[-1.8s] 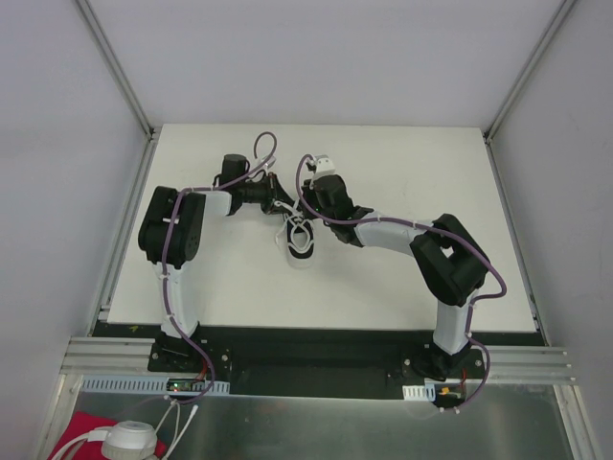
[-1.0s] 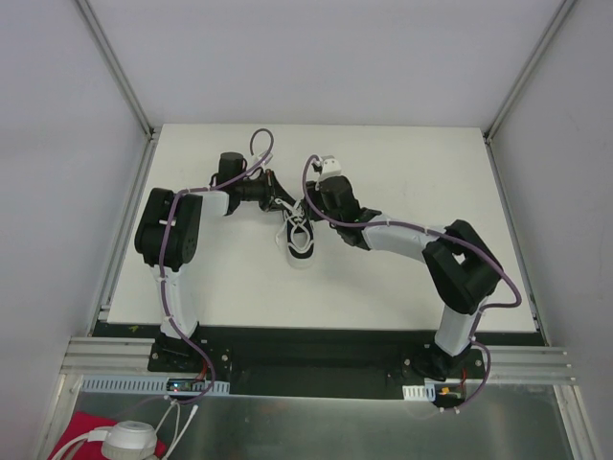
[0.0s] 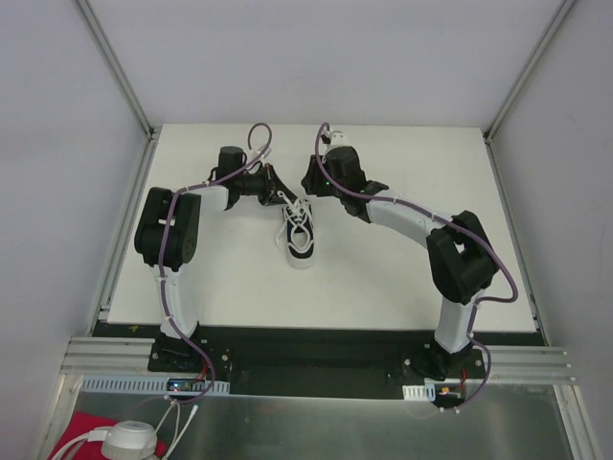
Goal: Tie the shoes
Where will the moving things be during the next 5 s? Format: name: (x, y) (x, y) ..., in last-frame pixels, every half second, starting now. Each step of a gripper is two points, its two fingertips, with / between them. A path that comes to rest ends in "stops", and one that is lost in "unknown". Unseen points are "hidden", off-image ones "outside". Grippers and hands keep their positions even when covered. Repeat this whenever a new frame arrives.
robot's right gripper: (303, 183)/(311, 182) (301, 202)/(308, 202) (299, 200)/(307, 200) (298, 198)/(307, 198) (298, 197)/(306, 196) (304, 210)/(311, 210) (305, 209)/(315, 209) (305, 202)/(316, 202) (299, 189)/(305, 189) (299, 196)/(305, 195) (298, 195)/(306, 194)

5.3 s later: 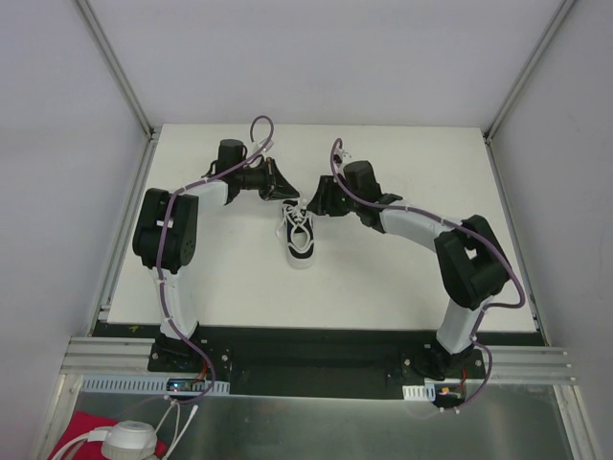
robot's left gripper: (300, 193)/(300, 193) (300, 193)/(300, 193) (300, 193)/(300, 193) (300, 193)/(300, 193) (300, 195)/(300, 194) (300, 198)/(300, 198) (302, 203)/(303, 203) stops
robot's right gripper: (308, 207)/(319, 207) (314, 209)/(326, 209) (308, 222)/(315, 222) (309, 223)/(310, 223) (309, 224)/(309, 224) (310, 228)/(310, 228) (311, 233)/(311, 233) (308, 237)/(314, 236) (319, 220)/(327, 219) (308, 201)/(315, 201) (304, 205)/(310, 206)

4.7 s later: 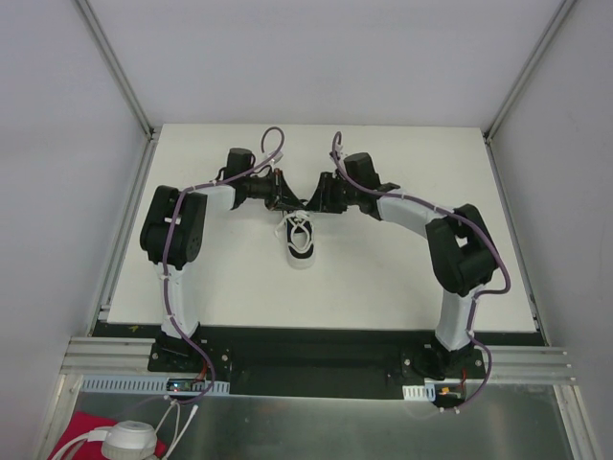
robot's left gripper: (305, 205)/(305, 205) (306, 206)/(306, 206) (306, 206)/(306, 206) (302, 210)/(306, 206) (296, 208)/(307, 201) (288, 205)/(303, 196) (288, 215)/(309, 212) (292, 223)/(311, 222) (297, 224)/(310, 225) (300, 226)/(308, 227) (299, 229)/(299, 229)
robot's right gripper: (306, 208)/(313, 209) (303, 205)/(308, 206) (304, 206)/(306, 206) (304, 201)/(304, 201) stops

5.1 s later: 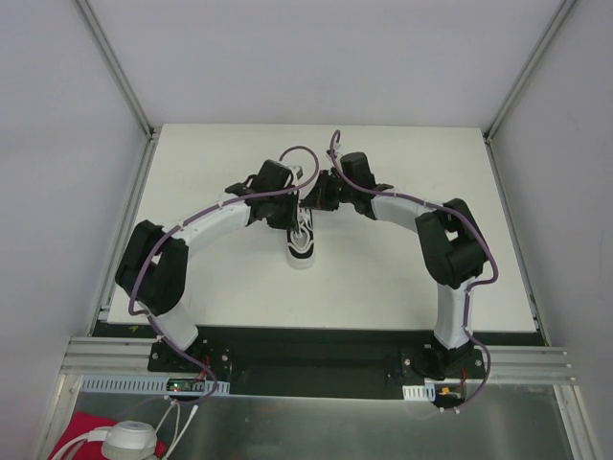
robot's left gripper: (298, 229)/(298, 229) (286, 226)/(287, 227) (282, 234)/(283, 234) (276, 237)/(277, 237) (269, 239)/(270, 239) (263, 242)/(264, 242) stops
robot's right gripper: (301, 205)/(301, 205) (300, 204)/(300, 204) (300, 204)/(300, 204) (301, 207)/(301, 207) (301, 207)/(301, 207) (303, 209)/(303, 209) (305, 208)/(305, 208) (308, 210)/(308, 210) stops

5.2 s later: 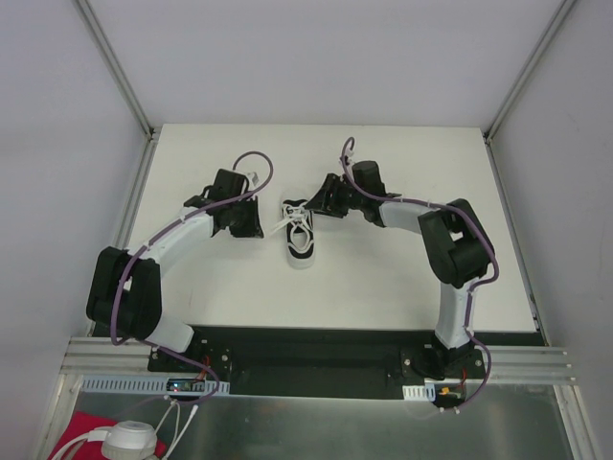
robot's left gripper: (262, 235)/(263, 235) (264, 236)/(265, 236) (266, 234)/(267, 234) (267, 234)/(267, 234) (267, 233)/(268, 233) (272, 230)/(273, 230) stops
robot's right gripper: (306, 206)/(315, 210) (314, 200)/(324, 203) (305, 227)/(313, 227) (308, 228)/(308, 228) (310, 230)/(310, 230) (304, 233)/(304, 233) (299, 236)/(299, 236) (302, 231)/(312, 230) (306, 200)/(317, 203) (299, 204)/(309, 208) (297, 207)/(298, 207)

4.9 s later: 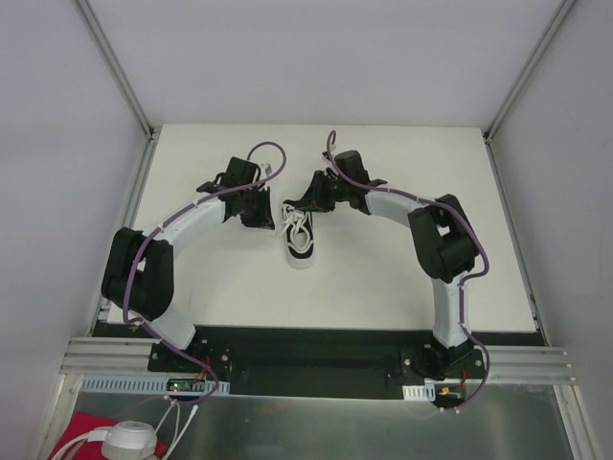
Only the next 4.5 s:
robot's left gripper: (274, 227)/(274, 227) (274, 222)/(275, 222) (274, 223)/(275, 223) (274, 223)/(274, 223) (273, 222)/(274, 222) (273, 224)/(274, 224) (265, 226)/(265, 226) (259, 226)/(259, 226) (252, 222)/(253, 222) (248, 220)/(248, 220)

